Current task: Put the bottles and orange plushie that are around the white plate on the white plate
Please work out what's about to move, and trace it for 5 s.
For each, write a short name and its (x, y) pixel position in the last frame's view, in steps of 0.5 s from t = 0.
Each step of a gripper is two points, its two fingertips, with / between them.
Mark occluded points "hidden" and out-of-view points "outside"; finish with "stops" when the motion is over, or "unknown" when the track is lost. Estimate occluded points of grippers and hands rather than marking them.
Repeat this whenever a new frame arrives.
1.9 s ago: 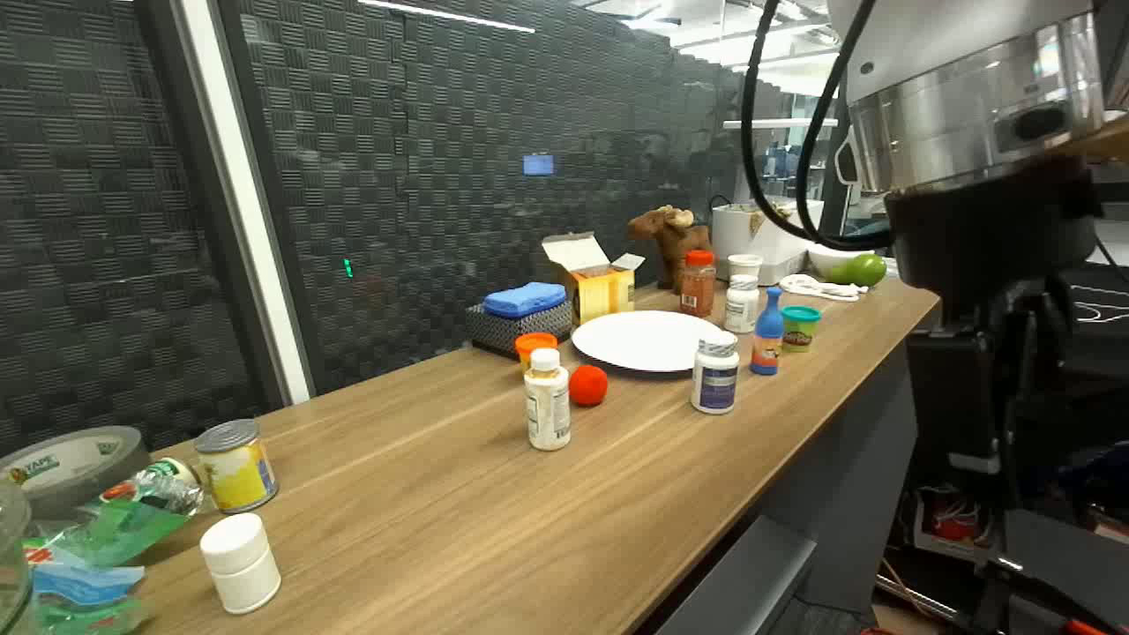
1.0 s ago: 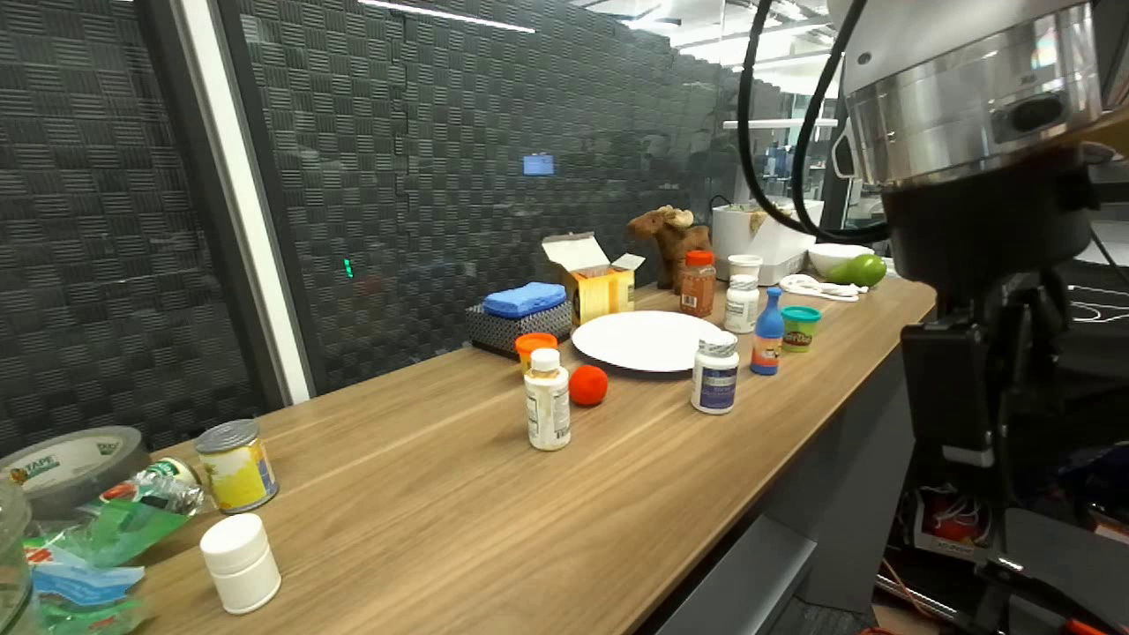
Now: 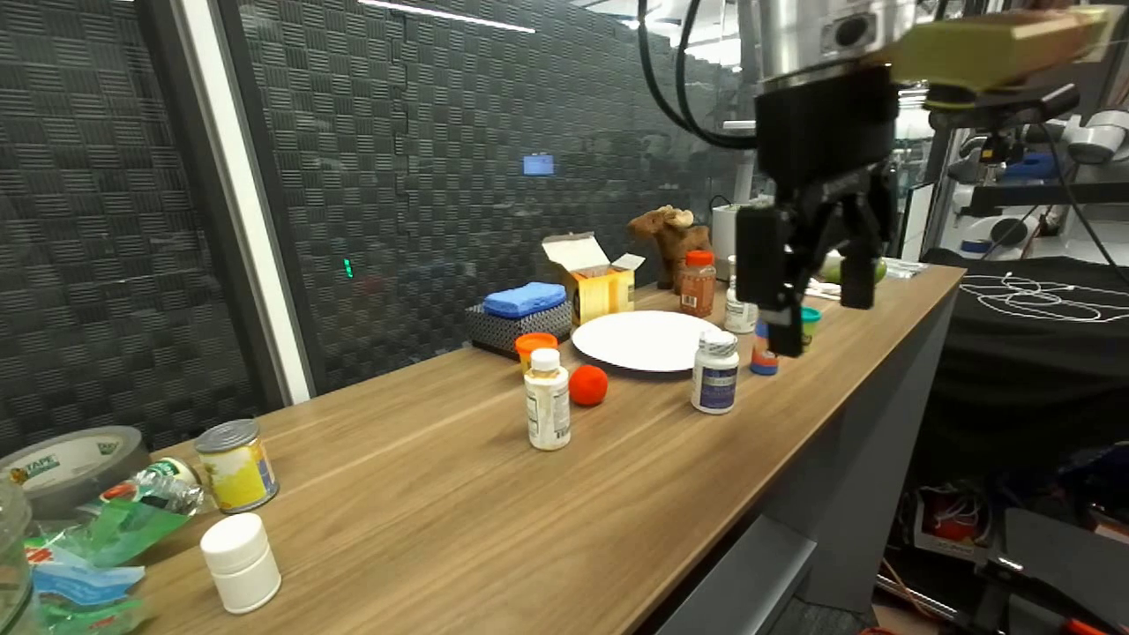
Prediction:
yellow tub with orange lid: (538, 358) (538, 358) (538, 358) (538, 358) (538, 358) (538, 358) (538, 358) (539, 357) (555, 324) (577, 300) (599, 305)
gripper: (856, 308)/(792, 353) (703, 278)/(631, 297) (617, 269)/(546, 280) (576, 286)/(508, 297) (573, 316)/(510, 330) (571, 326)/(511, 341) (565, 339)/(509, 353) (554, 350)/(520, 358) (566, 313)/(532, 319) (603, 288)/(570, 292) (634, 292)/(601, 295)

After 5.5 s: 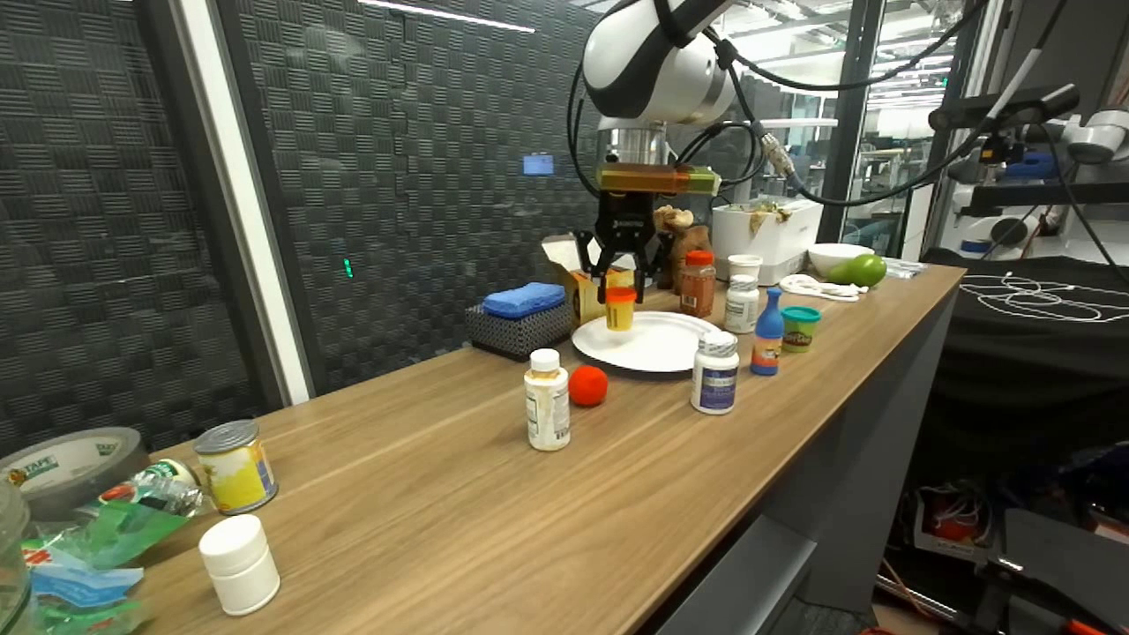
slim white pill bottle: (547, 400) (547, 400) (547, 400) (547, 400) (547, 400) (547, 400) (547, 400) (544, 400) (541, 393) (572, 343) (612, 289)
gripper: (638, 304)/(605, 304) (636, 312)/(604, 313) (642, 314)/(602, 314) (636, 275)/(577, 281) (620, 281)/(555, 304) (584, 329)/(515, 363) (582, 337)/(515, 368) (571, 366)/(530, 386) (552, 369)/(531, 379) (588, 313)/(568, 321) (634, 256)/(613, 260)

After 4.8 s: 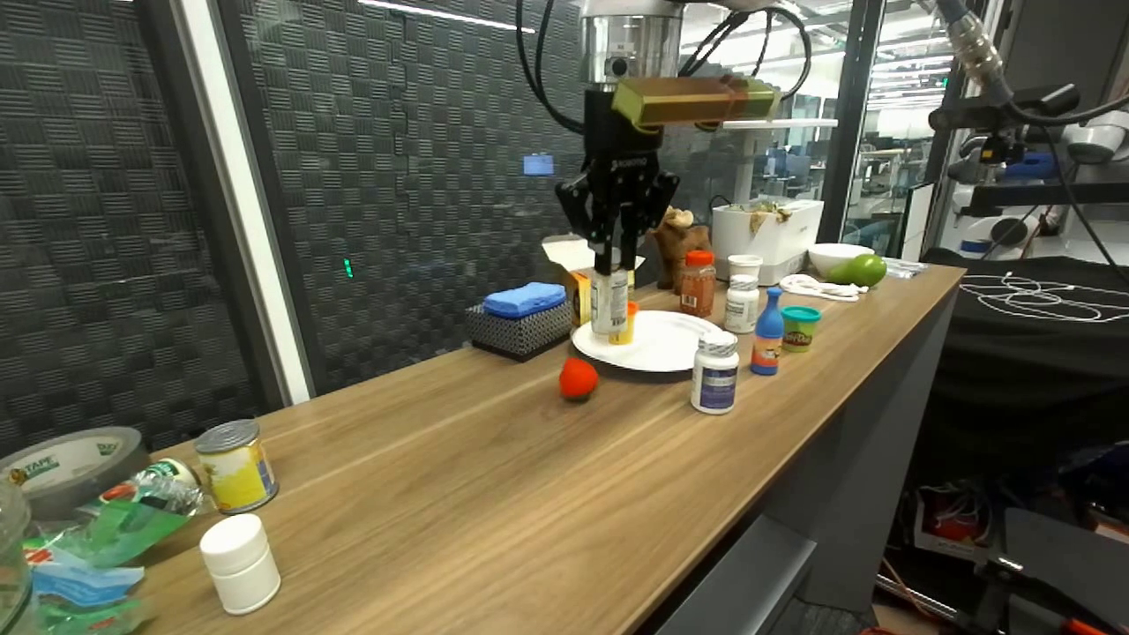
slim white pill bottle: (609, 291) (617, 287) (617, 293) (617, 304) (617, 319) stops
gripper: (624, 268)/(603, 273) (634, 259)/(614, 263) (630, 273)/(610, 276) (628, 283)/(609, 286) (628, 296)/(609, 298) (637, 293)/(598, 299) (672, 244)/(610, 248) (716, 271)/(649, 277) (731, 321)/(663, 332) (744, 330)/(676, 343) (734, 346)/(701, 352)

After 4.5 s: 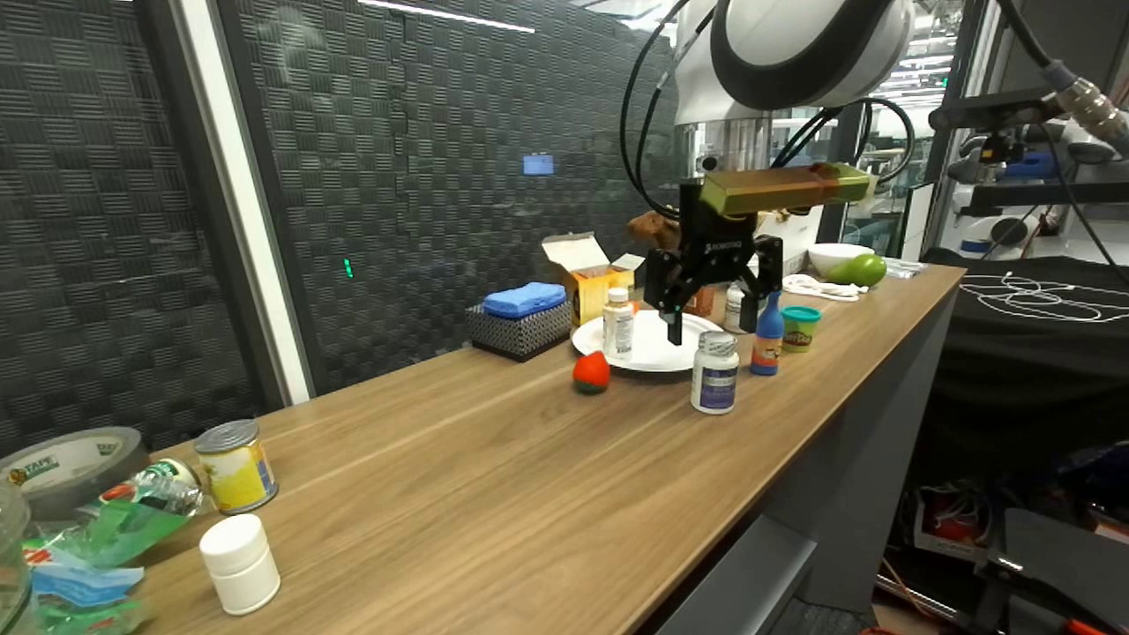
white bottle with purple label: (714, 374) (722, 371) (726, 364) (705, 331) (673, 324) (660, 327) (652, 329) stops
gripper: (744, 331)/(677, 343) (734, 346)/(701, 352) (744, 337)/(710, 343) (722, 304)/(689, 309) (687, 297)/(655, 301) (673, 304)/(642, 308) (666, 308)/(636, 312) (664, 307)/(635, 312) (662, 302)/(633, 307) (668, 301)/(629, 308) (690, 283)/(630, 294)

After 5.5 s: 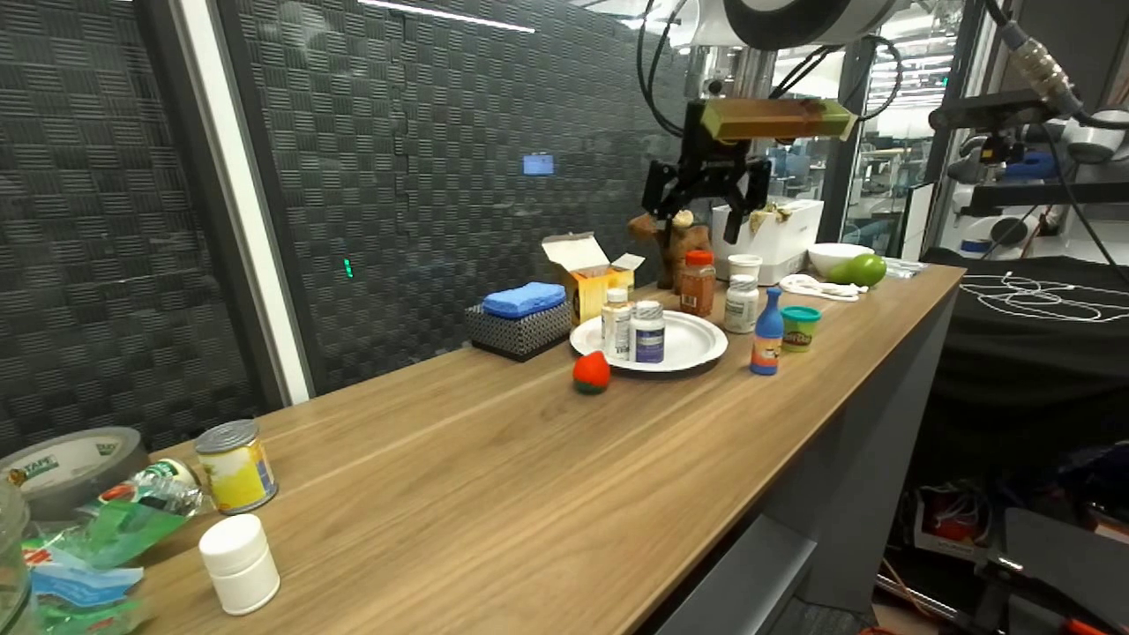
spice bottle with red cap: (697, 284) (697, 284) (697, 284) (697, 284) (697, 284) (697, 285) (694, 278) (675, 249) (658, 269) (658, 288) (652, 297)
gripper: (727, 243)/(666, 248) (741, 213)/(681, 216) (745, 222)/(686, 221) (735, 241)/(679, 238) (727, 254)/(672, 252) (717, 265)/(685, 264) (715, 262)/(687, 262) (694, 223)/(664, 224) (674, 244)/(642, 247) (674, 260)/(643, 265) (668, 273)/(637, 277)

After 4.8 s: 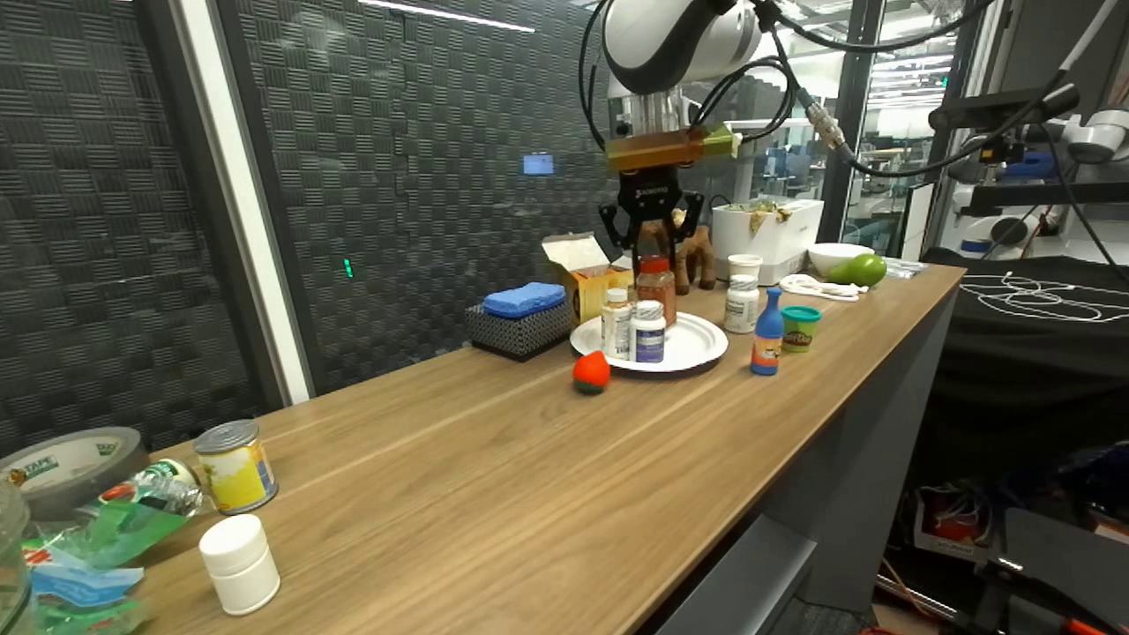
gripper: (671, 268)/(639, 273) (663, 275)/(633, 278) (658, 276)/(628, 278) (658, 275)/(623, 278) (678, 253)/(620, 255) (734, 243)/(672, 245) (773, 253)/(710, 255) (784, 260)/(722, 262) (781, 277)/(720, 279) (763, 286)/(722, 287) (754, 288)/(727, 288)

